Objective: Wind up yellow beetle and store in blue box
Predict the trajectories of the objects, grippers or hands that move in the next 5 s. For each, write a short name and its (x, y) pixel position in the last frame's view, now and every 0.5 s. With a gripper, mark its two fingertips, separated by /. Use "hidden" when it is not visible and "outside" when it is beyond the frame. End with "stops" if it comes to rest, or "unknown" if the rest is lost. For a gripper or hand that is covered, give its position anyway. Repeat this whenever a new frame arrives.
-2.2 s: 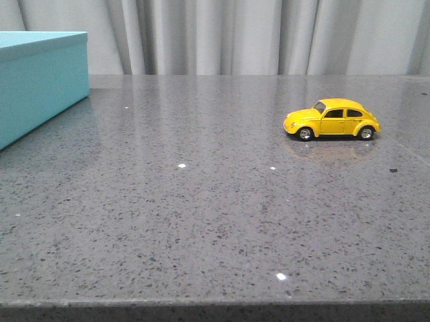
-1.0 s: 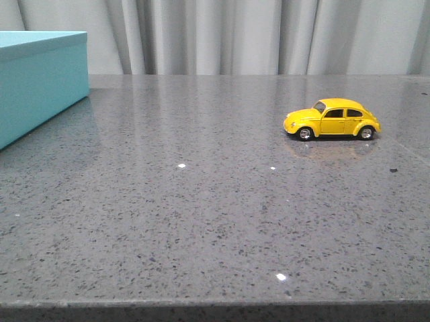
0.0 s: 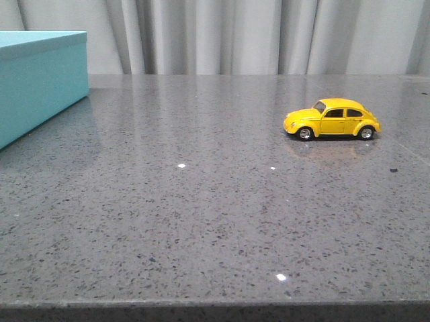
yellow toy beetle car: (332, 120) (332, 120) (332, 120) (332, 120) (332, 120) (328, 120) (342, 120) (332, 120) (295, 119) (232, 118) (93, 117)
robot's right gripper: outside outside outside (429, 10)/outside (318, 49)/(356, 53) (299, 92)/(337, 96) (299, 97)/(336, 101) (395, 102)/outside (411, 54)/outside outside outside

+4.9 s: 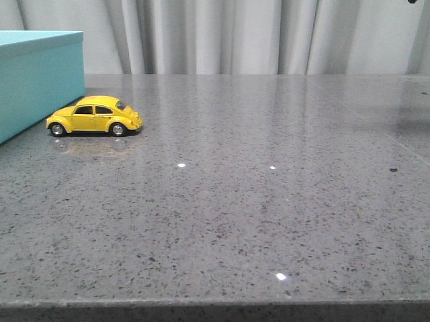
yellow toy beetle car: (94, 117) (89, 117) (89, 117) (89, 117) (89, 117) (90, 116) (99, 87) hidden hidden hidden hidden
robot's left gripper: outside outside outside/(66, 14) (87, 60)/(88, 78) (96, 97)/(97, 114) (97, 97)/(98, 111) (106, 21)/(114, 32) outside outside outside outside

